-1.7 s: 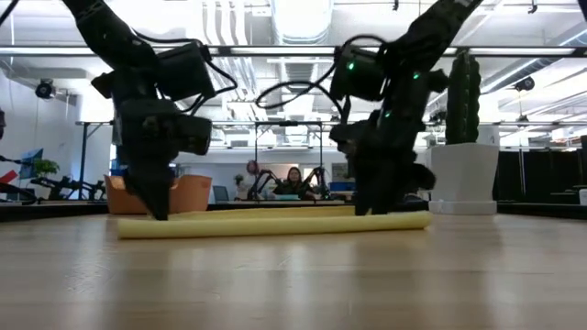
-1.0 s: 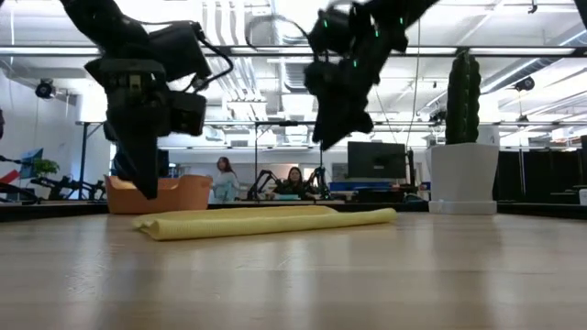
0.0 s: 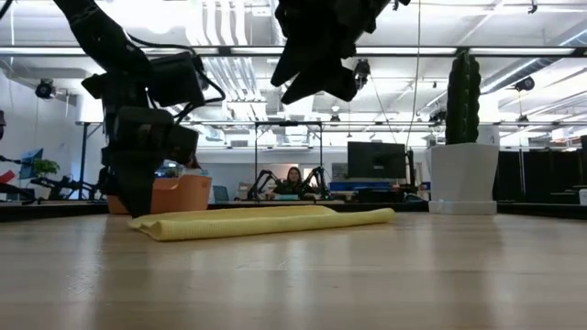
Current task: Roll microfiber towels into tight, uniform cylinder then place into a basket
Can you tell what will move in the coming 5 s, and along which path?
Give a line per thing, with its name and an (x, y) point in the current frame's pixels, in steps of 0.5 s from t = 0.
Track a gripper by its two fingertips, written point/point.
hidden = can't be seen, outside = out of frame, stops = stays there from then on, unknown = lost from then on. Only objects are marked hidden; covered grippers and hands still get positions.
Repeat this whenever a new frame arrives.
yellow microfiber towel: (256, 223) (250, 224) (248, 225) (248, 225) (247, 225) (240, 220) (230, 200) (245, 199) (240, 195) (240, 191) (244, 184)
robot's left gripper: (141, 221)/(143, 218) (126, 188)/(126, 188) (73, 175)/(73, 175) (62, 163)/(62, 163) (64, 156)/(64, 155) (67, 153)/(67, 152) (115, 71)/(114, 71) (133, 72)/(115, 46) (132, 118)/(103, 80) (146, 152)/(122, 117) (160, 179)/(143, 156)
robot's right gripper: (274, 86)/(282, 101) (261, 65)/(266, 95) (188, 189)/(186, 177) (210, 248)/(200, 228) (205, 245)/(197, 233) (209, 244)/(208, 243) (207, 129)/(207, 129) (246, 139)/(246, 139) (244, 133)/(244, 133) (241, 126)/(241, 126) (242, 109)/(243, 109)

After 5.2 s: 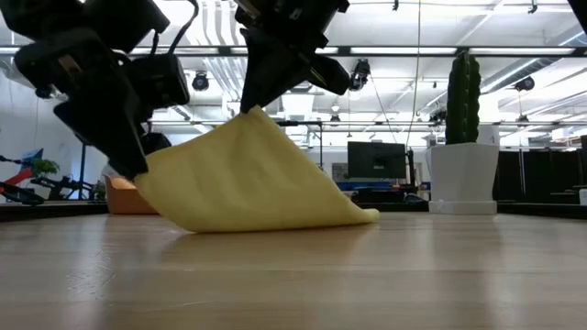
yellow microfiber towel: (246, 182) (246, 182) (223, 162) (202, 146) (180, 174) (180, 179) (194, 164) (189, 163) (184, 161) (173, 165) (166, 172)
robot's left gripper: (161, 192)/(144, 173) (169, 190)/(158, 172) (143, 142)/(143, 141) (109, 41)/(109, 41) (77, 101)/(77, 101) (148, 59)/(148, 59) (133, 69)/(133, 69) (140, 63)/(140, 63) (146, 23)/(146, 23) (124, 44)/(124, 44) (122, 46)/(122, 46)
robot's right gripper: (246, 111)/(246, 111) (248, 111)/(248, 111) (253, 82)/(253, 82) (266, 41)/(267, 41) (326, 75)/(326, 75) (321, 88)/(321, 88) (241, 62)/(251, 84) (238, 126)/(259, 172) (182, 131)/(201, 185) (186, 98)/(193, 149) (190, 120)/(199, 163)

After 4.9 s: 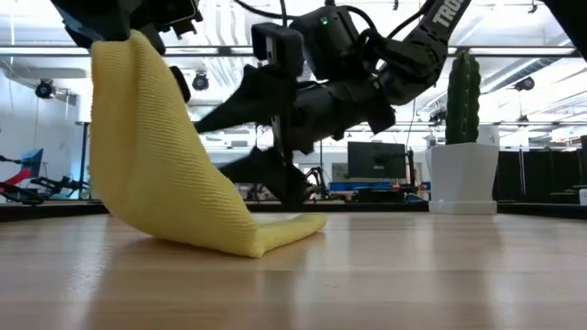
yellow microfiber towel: (166, 172) (162, 171) (162, 171) (162, 171) (162, 171) (163, 173) (180, 174) (191, 192) (198, 204) (207, 209) (214, 217)
robot's left gripper: (126, 46)/(126, 46) (119, 43)/(119, 43) (119, 43)/(119, 43) (121, 42)/(121, 42) (120, 43)/(120, 43) (119, 44)/(119, 44) (88, 111)/(88, 111) (145, 153)/(145, 153) (158, 160)/(158, 160) (177, 177)/(177, 177) (186, 207)/(186, 207)
robot's right gripper: (194, 132)/(204, 175) (180, 86)/(179, 124) (198, 102)/(188, 137) (181, 124)/(174, 156) (202, 124)/(190, 162) (206, 152)/(203, 166) (264, 70)/(263, 70) (310, 140)/(310, 141) (311, 165)/(311, 165) (314, 183)/(314, 183) (324, 211)/(324, 211)

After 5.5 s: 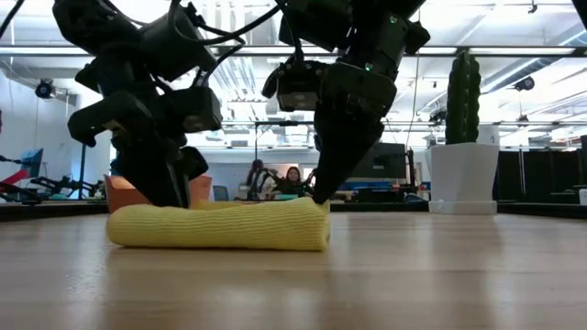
yellow microfiber towel: (220, 225) (217, 226) (219, 227) (226, 227) (226, 227) (226, 228) (226, 229) (231, 229) (232, 229) (283, 234) (333, 210)
robot's left gripper: (185, 220)/(180, 219) (187, 183)/(180, 179) (171, 135)/(160, 122) (176, 97)/(160, 78) (156, 129)/(121, 119) (175, 185)/(120, 179) (172, 224)/(120, 228) (180, 244)/(135, 246) (135, 248)/(128, 247) (109, 193)/(108, 192) (94, 161)/(92, 159)
robot's right gripper: (316, 202)/(316, 204) (282, 108)/(287, 128) (269, 203)/(272, 213) (253, 163)/(255, 171) (320, 178)/(311, 187) (309, 177)/(284, 182) (318, 247)/(295, 237) (302, 244)/(294, 241) (320, 245)/(319, 245) (336, 200)/(336, 200) (431, 181)/(431, 183)

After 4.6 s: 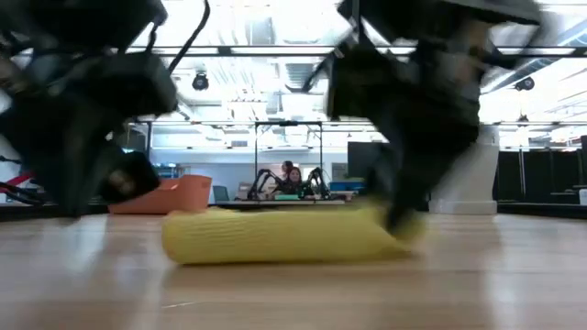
yellow microfiber towel: (293, 235) (333, 210) (327, 204) (315, 190) (312, 188) (312, 189) (313, 191) (314, 192) (314, 199) (314, 207) (343, 223)
robot's left gripper: (79, 211)/(77, 210) (118, 132)/(116, 130) (200, 85)/(180, 64) (245, 118)/(202, 82) (260, 181)/(230, 169) (227, 202)/(202, 194) (216, 200)/(211, 198) (233, 205)/(196, 190) (214, 225)/(198, 219) (182, 213)/(180, 211) (169, 230)/(167, 229)
robot's right gripper: (383, 230)/(383, 230) (428, 175)/(428, 177) (361, 139)/(361, 141) (336, 149)/(336, 150) (330, 141)/(331, 142) (351, 160)/(351, 161) (352, 158)/(352, 159) (350, 148)/(350, 150) (359, 158)/(359, 159) (413, 201)/(413, 202) (424, 221)/(424, 222)

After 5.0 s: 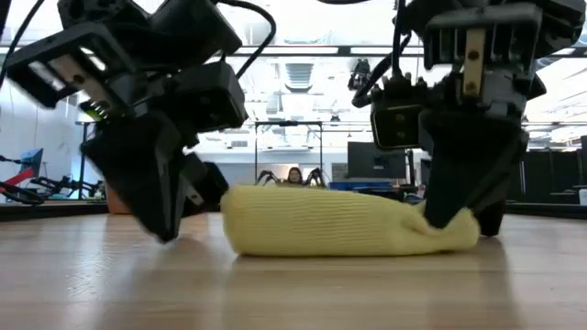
yellow microfiber towel: (343, 223) (335, 219) (350, 202) (356, 206) (362, 210) (358, 213) (342, 214) (326, 214) (330, 219) (334, 226) (337, 233)
robot's left gripper: (169, 230)/(167, 229) (180, 126)/(177, 123) (257, 101)/(240, 90) (315, 201)/(302, 205) (319, 239)/(303, 243) (277, 240)/(258, 237) (266, 243)/(248, 235) (266, 243)/(248, 235) (272, 242)/(255, 235) (274, 242)/(257, 235) (271, 244)/(262, 238)
robot's right gripper: (424, 221)/(424, 222) (414, 208)/(415, 209) (398, 161)/(399, 163) (388, 165)/(389, 166) (400, 168)/(401, 170) (429, 109)/(427, 155) (378, 99)/(348, 99) (403, 147)/(359, 144) (384, 189)/(353, 178) (411, 220)/(410, 220) (446, 250)/(446, 250)

